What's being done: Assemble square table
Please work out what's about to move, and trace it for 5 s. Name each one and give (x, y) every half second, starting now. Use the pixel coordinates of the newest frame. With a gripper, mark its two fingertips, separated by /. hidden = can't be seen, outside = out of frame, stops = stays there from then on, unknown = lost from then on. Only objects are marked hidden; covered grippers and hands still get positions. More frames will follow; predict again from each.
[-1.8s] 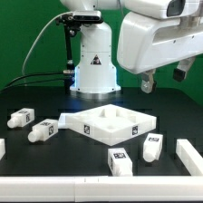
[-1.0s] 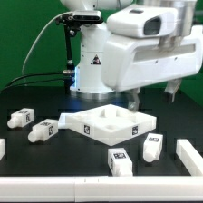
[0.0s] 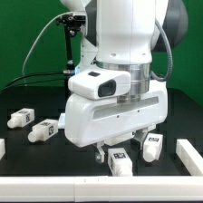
white table leg: (120, 163) (120, 163) (91, 154) (63, 150) (44, 153) (43, 155) stops
gripper: (104, 159)/(132, 149) (103, 169)/(125, 159) (101, 165)/(112, 160) (46, 151)/(56, 146) (33, 152)/(47, 146) (55, 131)/(87, 126) (78, 133)/(112, 129) (110, 129)/(146, 129) (113, 131)/(148, 130) (133, 145)/(167, 146) (134, 153)/(168, 154)

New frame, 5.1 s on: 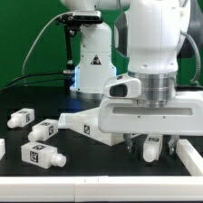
white table leg: (153, 147) (155, 141) (169, 117) (181, 129) stops
gripper: (137, 153)/(165, 154) (149, 144)/(164, 144) (163, 122)/(177, 122) (176, 133)/(189, 133) (172, 136)/(194, 135) (138, 111)/(166, 107) (129, 112)/(156, 108) (74, 127)/(96, 119) (74, 135)/(96, 127) (77, 136)/(90, 131) (76, 131)/(78, 130)

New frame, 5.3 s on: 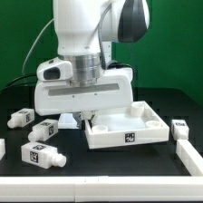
white square tabletop: (123, 125) (124, 133) (133, 145) (141, 153) (146, 159) (147, 161) stops
gripper: (84, 129)/(87, 128) (84, 130)/(86, 129) (90, 153)/(93, 152) (93, 154)/(96, 153) (98, 166)/(101, 166) (92, 167)/(107, 166) (111, 128)/(146, 126) (123, 126)/(158, 124) (150, 118)/(182, 117) (163, 121)/(192, 120) (168, 130)/(196, 130)

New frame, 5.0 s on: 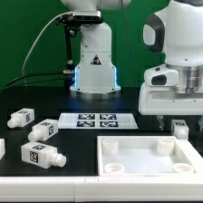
white table leg: (180, 129) (169, 127) (160, 125) (157, 125) (151, 125) (145, 125) (140, 125) (139, 126) stops
gripper: (168, 130)/(196, 130) (171, 129)/(182, 128) (150, 126)/(158, 123) (155, 129)/(155, 125) (153, 129)/(149, 126) (147, 128)/(137, 126) (144, 129)/(134, 128) (149, 125)/(125, 121) (165, 122)/(155, 116) (161, 122)/(160, 117) (141, 119)/(162, 115)

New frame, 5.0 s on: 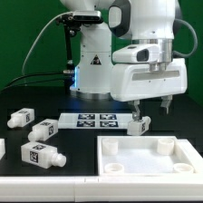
white table leg: (139, 126) (139, 126) (139, 126) (139, 126) (139, 126) (139, 126) (139, 126) (139, 126) (142, 120) (147, 102) (159, 99)
gripper: (141, 119)/(162, 115) (138, 119)/(165, 116) (124, 121)/(153, 121) (121, 121)/(148, 123) (124, 115)/(151, 117) (121, 119)/(147, 123) (123, 123)/(149, 126) (125, 124)/(149, 128) (132, 123)/(143, 125) (139, 97)/(153, 96) (143, 90)/(159, 88)

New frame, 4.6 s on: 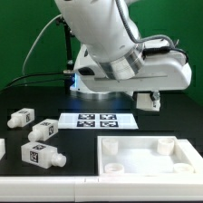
white table leg: (148, 100) (161, 98) (176, 105) (184, 110) (186, 115) (186, 126) (186, 140) (187, 147) stops
gripper: (139, 99)/(152, 99) (150, 86)/(166, 85) (164, 91)/(180, 90) (176, 93)/(194, 91) (178, 100)/(196, 98) (177, 111)/(195, 109) (177, 124)/(195, 122) (178, 130)/(195, 128) (177, 130)/(195, 128) (170, 129)/outside (167, 136)/outside

